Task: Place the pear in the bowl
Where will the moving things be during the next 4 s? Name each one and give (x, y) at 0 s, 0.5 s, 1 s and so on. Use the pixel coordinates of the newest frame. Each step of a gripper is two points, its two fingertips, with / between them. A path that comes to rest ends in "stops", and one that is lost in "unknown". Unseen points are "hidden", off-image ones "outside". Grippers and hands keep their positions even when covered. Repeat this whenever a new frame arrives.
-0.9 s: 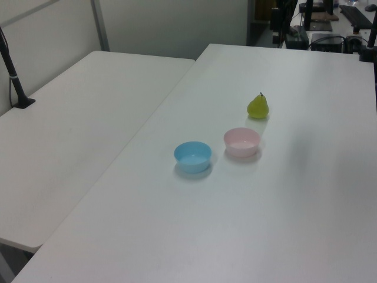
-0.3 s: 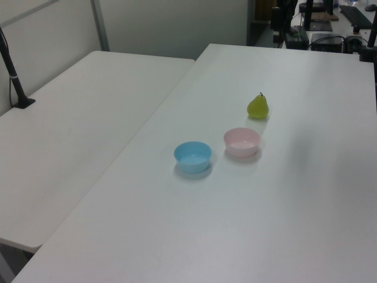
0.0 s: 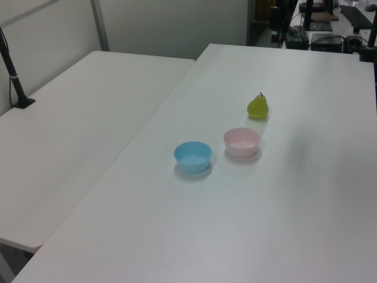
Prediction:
green pear: (258, 107) (258, 107) (258, 107) (258, 107) (258, 107) (255, 102) (247, 89) (238, 110) (241, 129)
gripper: (284, 32)/(275, 41) (269, 51)/(262, 62) (262, 81)/(258, 93) (262, 93)/(261, 106) (262, 101)/(261, 111) (261, 101)/(261, 110) (254, 82)/(252, 90) (241, 104)/(240, 113) (246, 126)/(246, 135)

